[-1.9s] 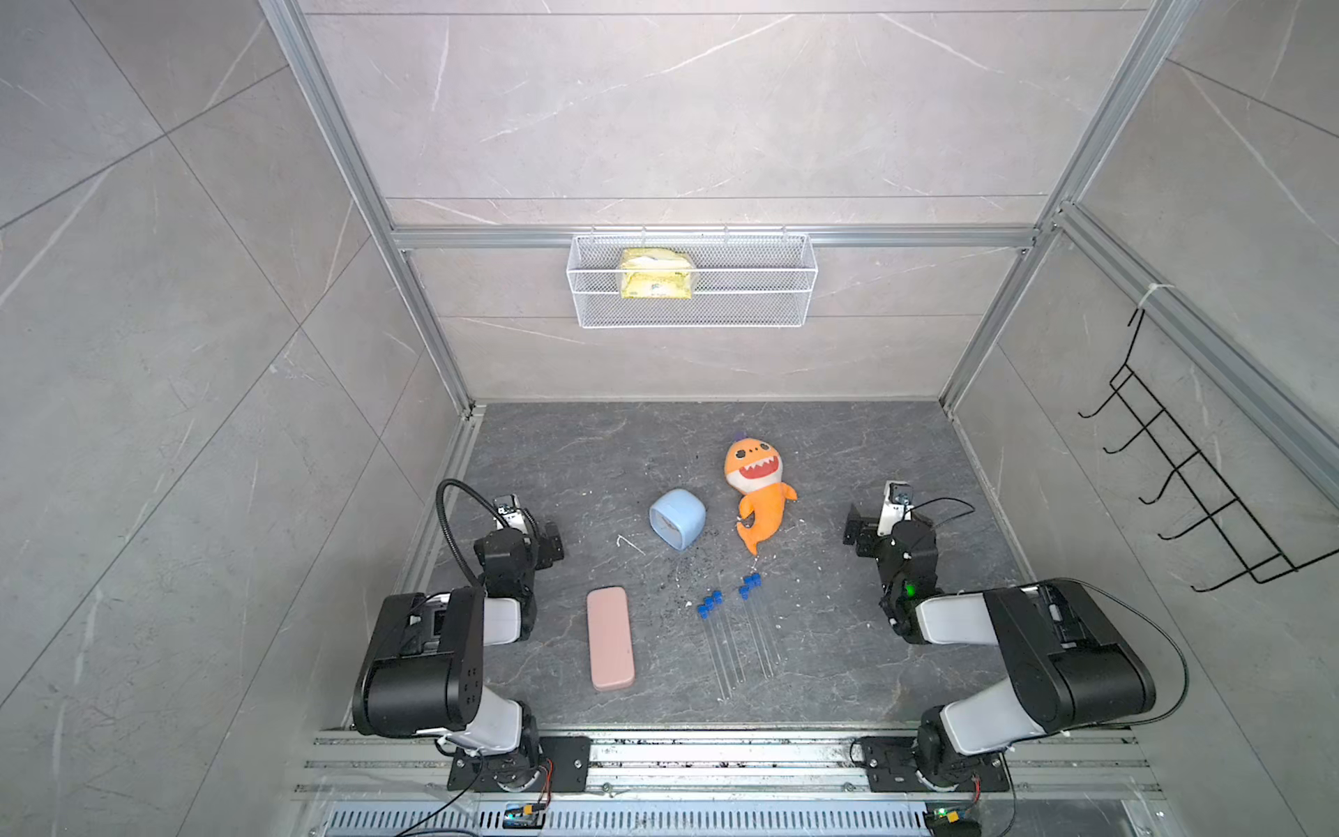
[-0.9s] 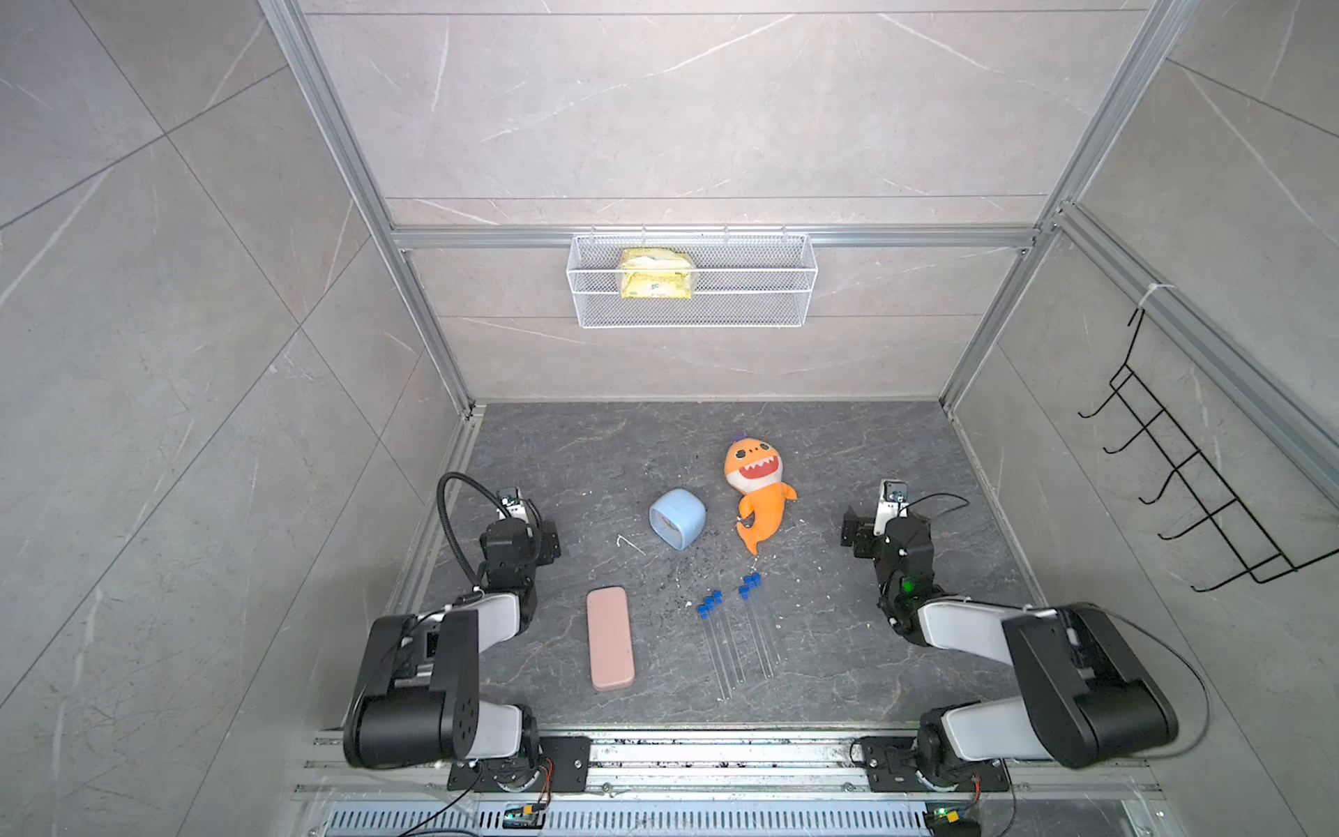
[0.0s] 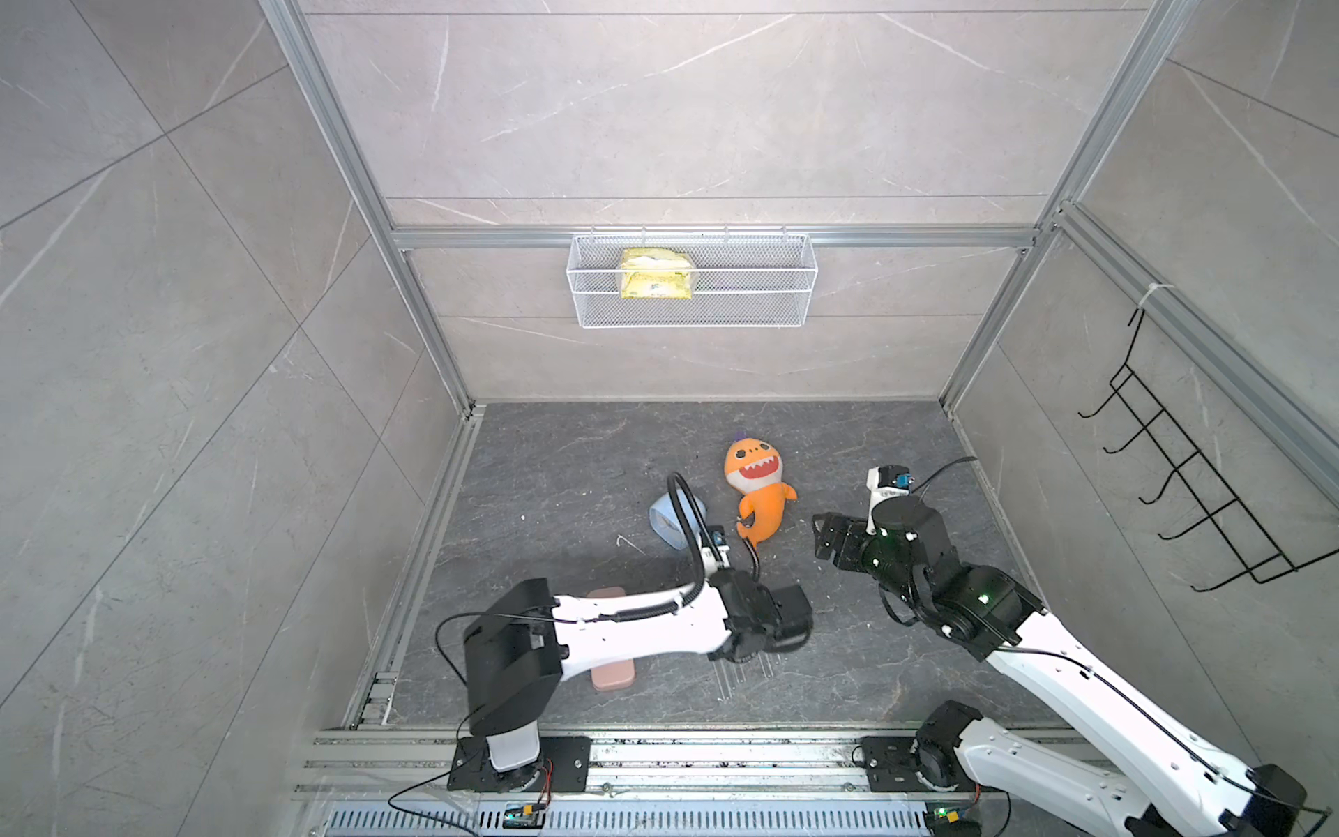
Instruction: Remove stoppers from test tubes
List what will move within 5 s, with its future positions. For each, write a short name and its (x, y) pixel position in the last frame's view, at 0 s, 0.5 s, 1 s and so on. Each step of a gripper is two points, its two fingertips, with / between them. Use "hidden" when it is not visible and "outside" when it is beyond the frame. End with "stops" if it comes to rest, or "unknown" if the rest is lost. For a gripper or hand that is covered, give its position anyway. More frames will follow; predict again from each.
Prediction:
clear test tube: (713, 657) (713, 657) (713, 657) (713, 657) (713, 657) (713, 657) (696, 645) (682, 636) (724, 575) (738, 559) (746, 551)
blue stopper: hidden hidden hidden hidden hidden hidden hidden hidden (747, 540) (763, 524) (771, 516)
robot's left gripper: (681, 590)/(715, 585) (679, 636)/(704, 626) (684, 642)/(706, 632) (695, 646)/(714, 637) (698, 651)/(713, 644) (696, 652)/(704, 648) (684, 646)/(690, 645) (679, 589)/(686, 589) (726, 569)/(732, 572) (750, 553)/(756, 556) (759, 549)/(765, 553)
robot's right gripper: (815, 519)/(864, 526) (819, 534)/(869, 541) (816, 540)/(867, 546) (817, 540)/(868, 545) (817, 540)/(867, 545) (816, 542)/(866, 547) (814, 544)/(864, 549) (809, 539)/(856, 543) (800, 526)/(835, 527) (788, 501)/(801, 510) (770, 506)/(782, 514)

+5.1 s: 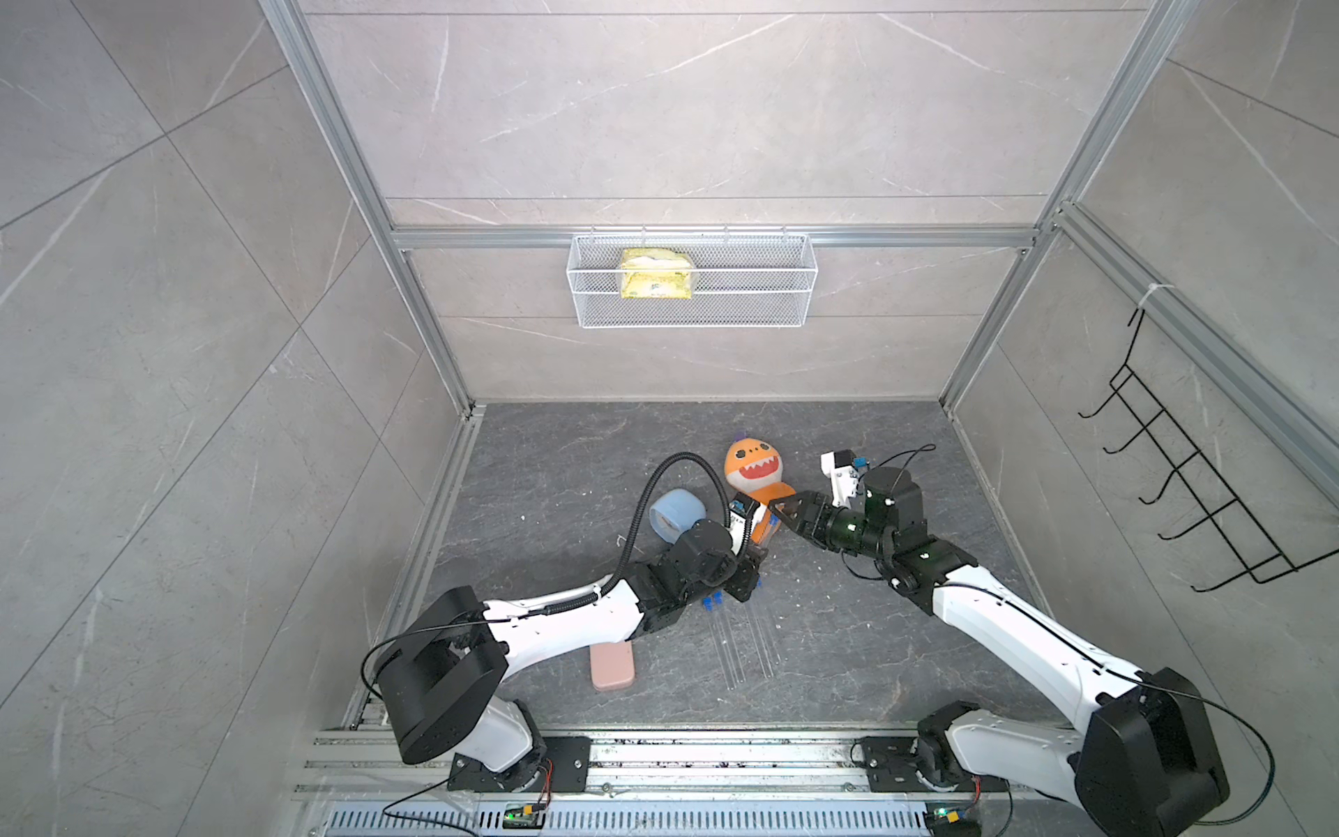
clear test tube: (747, 550) (747, 550) (747, 550) (747, 550) (747, 550) (747, 550) (745, 551) (739, 552) (737, 555) (732, 561) (722, 565)
robot's left gripper: (760, 549)/(765, 553) (761, 554)/(766, 557) (761, 554)/(766, 557) (762, 555)/(767, 558) (762, 556)/(767, 559) (762, 556)/(767, 559) (762, 556)/(766, 559) (756, 552)/(761, 555) (756, 551)/(761, 554) (751, 557)/(756, 560) (723, 559)/(729, 561)
robot's right gripper: (769, 504)/(781, 512) (765, 507)/(774, 512) (765, 508)/(774, 512) (764, 511)/(771, 514) (764, 511)/(770, 514) (764, 512)/(769, 514) (764, 511)/(769, 513) (761, 509)/(765, 512) (762, 508)/(767, 509) (768, 492)/(772, 494) (795, 474)/(800, 476)

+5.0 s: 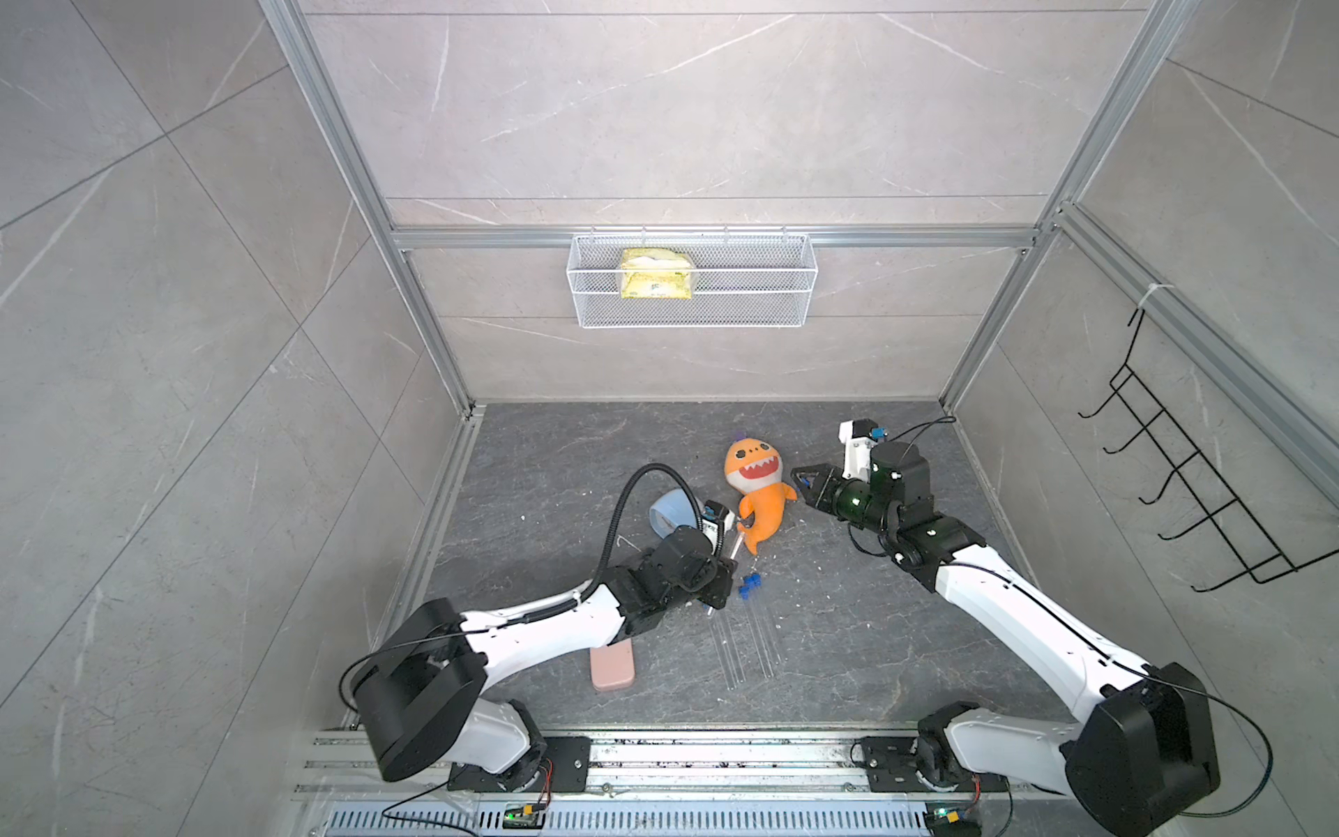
clear test tube: (722, 565) hidden hidden (667, 615) stops
robot's left gripper: (728, 562)/(733, 564) (663, 592)/(669, 594) (662, 604)/(668, 605) (663, 603)/(670, 604) (652, 604)/(674, 606) (649, 583)/(675, 584) (646, 584)/(673, 585) (690, 584)/(714, 585) (718, 623)/(741, 619) (694, 630)/(714, 623) (704, 630)/(722, 624)
robot's right gripper: (793, 473)/(798, 474) (811, 503)/(817, 505) (816, 521)/(822, 523) (815, 542)/(821, 545) (821, 558)/(827, 562) (820, 555)/(829, 560) (817, 547)/(834, 556) (825, 511)/(847, 520) (835, 520)/(858, 528) stops

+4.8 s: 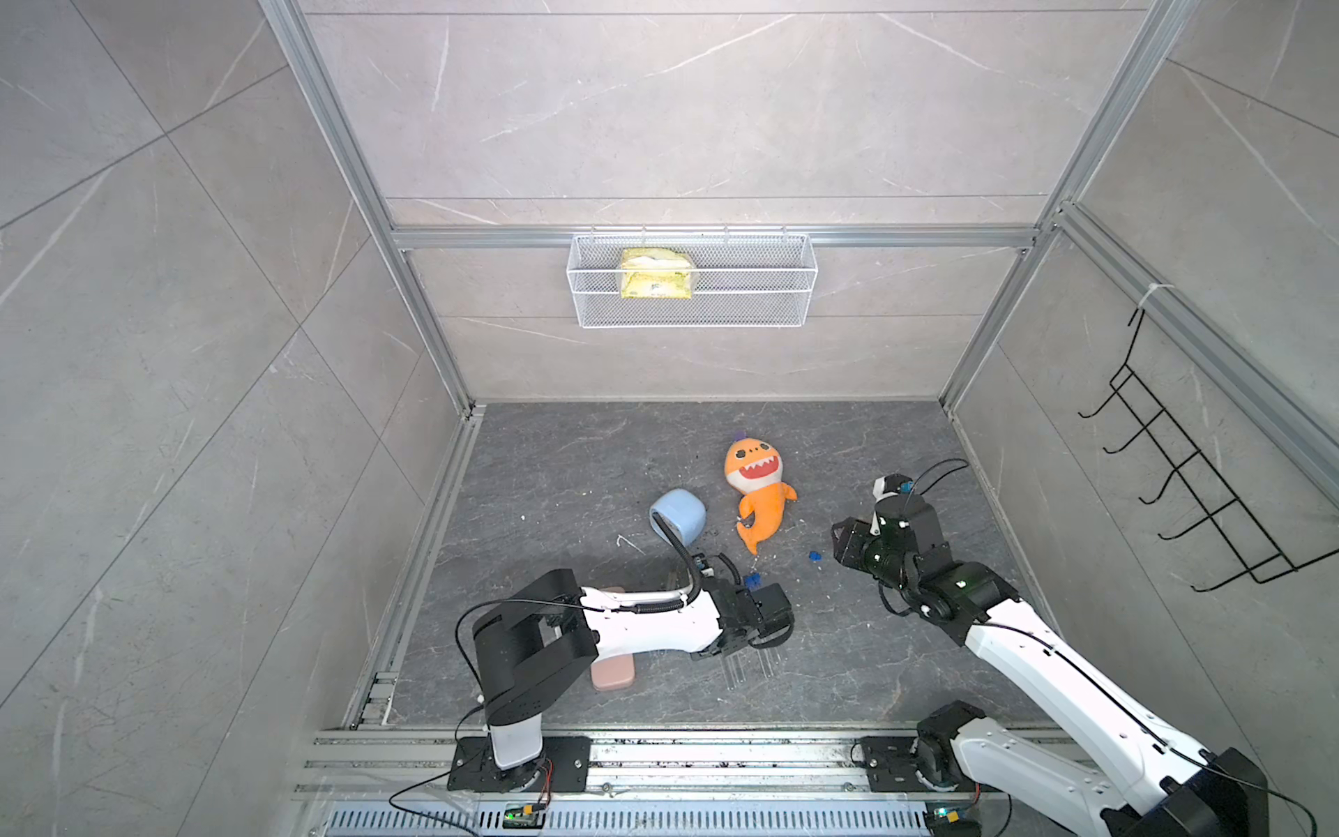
clear test tube: (720, 647) (720, 647) (718, 646) (710, 634) (706, 608) (720, 585) (743, 571) stops
blue stopper: hidden hidden hidden hidden hidden (742, 547) (769, 537) stops
robot's left gripper: (702, 630)/(721, 624) (704, 636)/(720, 630) (705, 637)/(712, 635) (699, 627)/(706, 625) (706, 592)/(714, 594) (726, 573)/(733, 578) (756, 560)/(762, 564) stops
robot's right gripper: (833, 529)/(856, 536) (832, 530)/(855, 537) (829, 530)/(852, 537) (825, 529)/(848, 536) (808, 514)/(827, 519) (775, 509)/(788, 513) (768, 514)/(781, 519) (766, 516)/(776, 520) stops

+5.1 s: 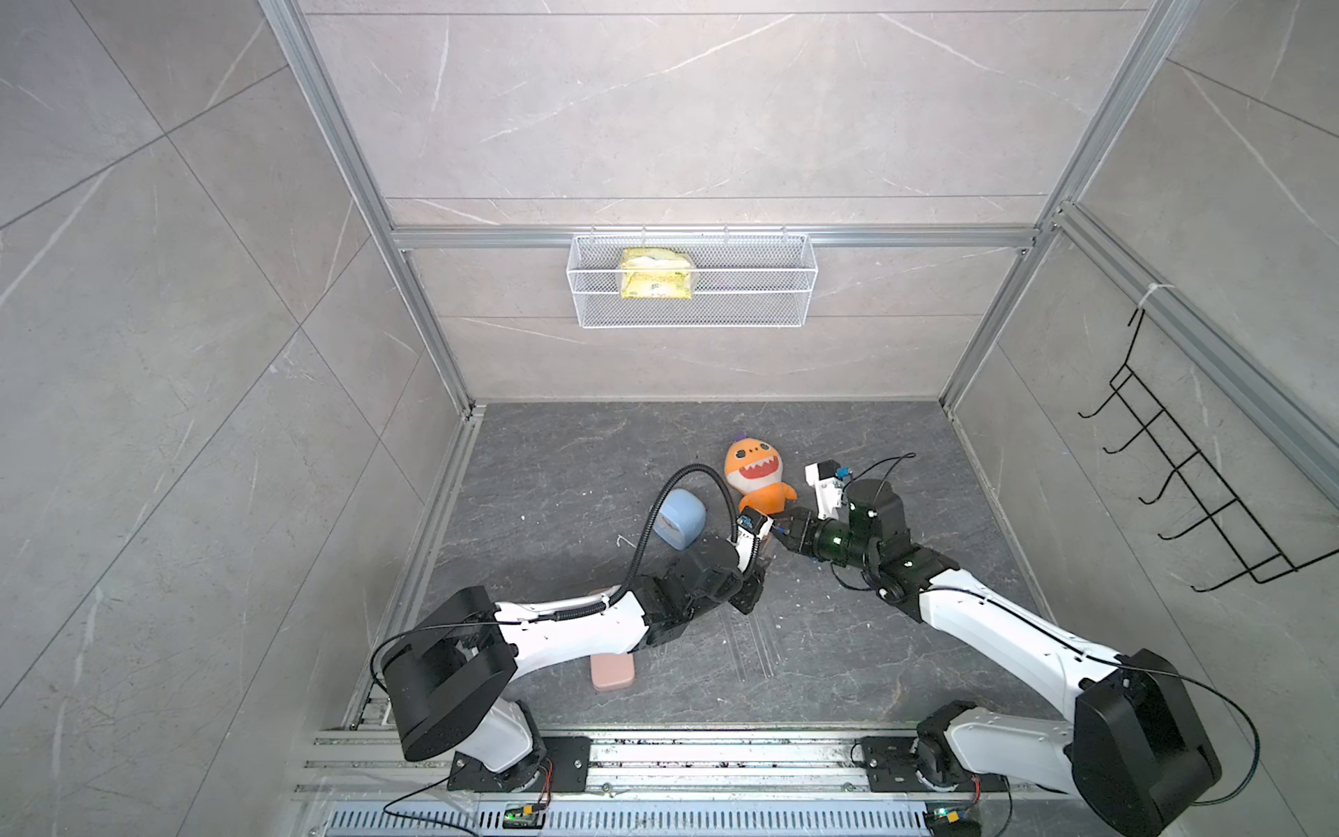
clear test tube: (747, 563) (745, 563) (739, 569) (727, 592) (714, 607) hidden hidden (690, 624) stops
robot's left gripper: (762, 557)/(767, 561) (761, 561)/(766, 565) (753, 563)/(758, 566) (749, 567)/(755, 570) (726, 598)/(731, 601) (690, 593)/(695, 594) (685, 605)/(690, 606) (687, 609)/(693, 610) (679, 608)/(699, 609) (685, 582)/(708, 585) (676, 574)/(699, 578)
robot's right gripper: (764, 520)/(769, 521) (763, 521)/(767, 523) (758, 523)/(762, 525) (756, 527)/(760, 529) (777, 491)/(781, 493) (788, 493)/(793, 495) (794, 510)/(799, 511) (808, 512)/(813, 514) (821, 518)/(827, 521) (829, 533)/(834, 537) (832, 539)/(841, 545)

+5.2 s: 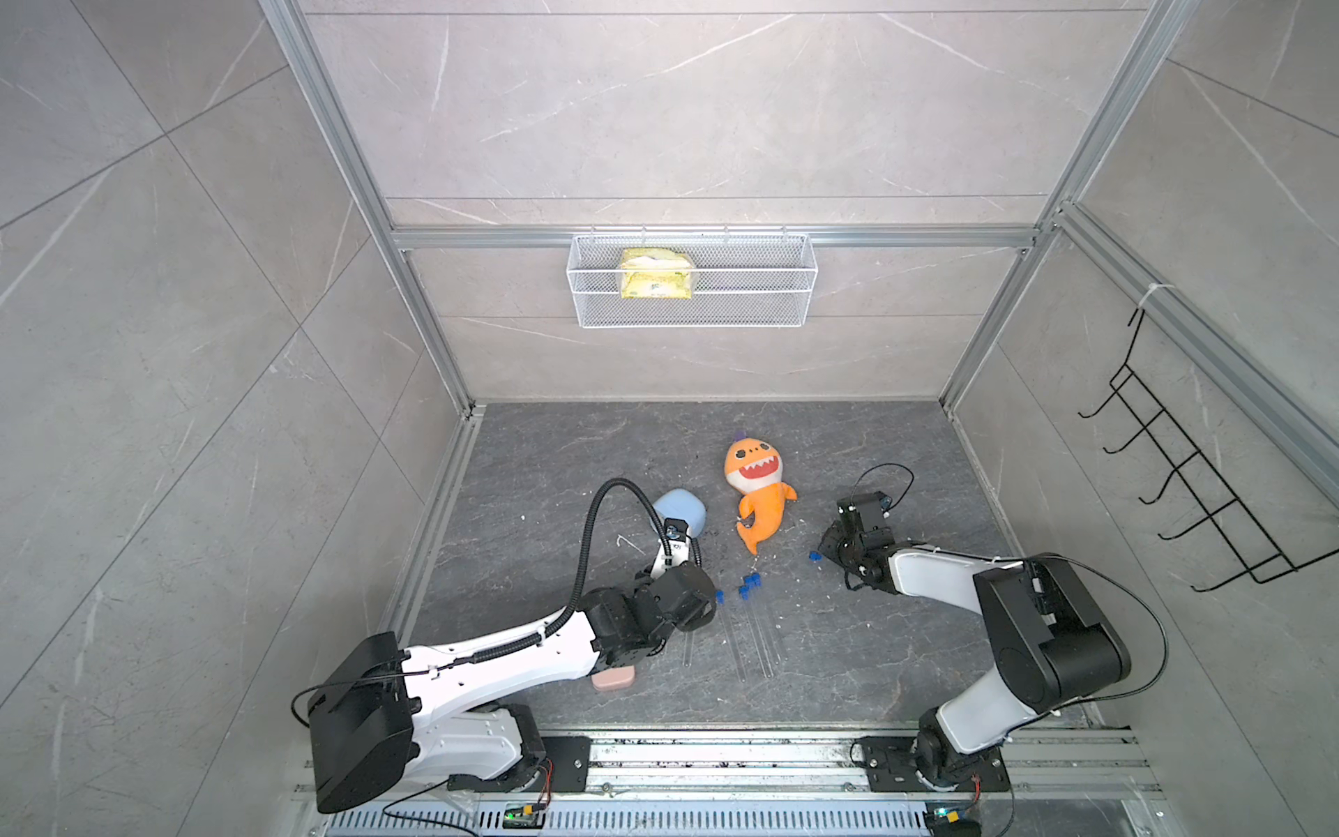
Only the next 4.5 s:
clear test tube: (730, 638) (730, 638) (730, 638) (730, 638) (730, 638) (729, 638) (726, 623) (727, 593) (738, 574) (741, 565)
blue stopper: (716, 596) hidden hidden hidden hidden hidden hidden hidden (760, 542) (761, 529)
robot's left gripper: (674, 574)/(698, 578) (673, 571)/(697, 574) (712, 589)/(735, 591) (715, 616)/(735, 612) (718, 623)/(732, 619) (720, 623)/(727, 622) (722, 612)/(730, 612) (733, 581)/(739, 584) (750, 570)/(756, 574) (754, 557)/(760, 561)
robot's right gripper: (831, 540)/(841, 547) (829, 517)/(850, 529) (847, 503)/(870, 515) (846, 511)/(869, 521) (845, 512)/(868, 522) (843, 513)/(867, 523) (837, 513)/(860, 524) (809, 501)/(825, 508) (773, 511)/(784, 517) (758, 520)/(769, 525)

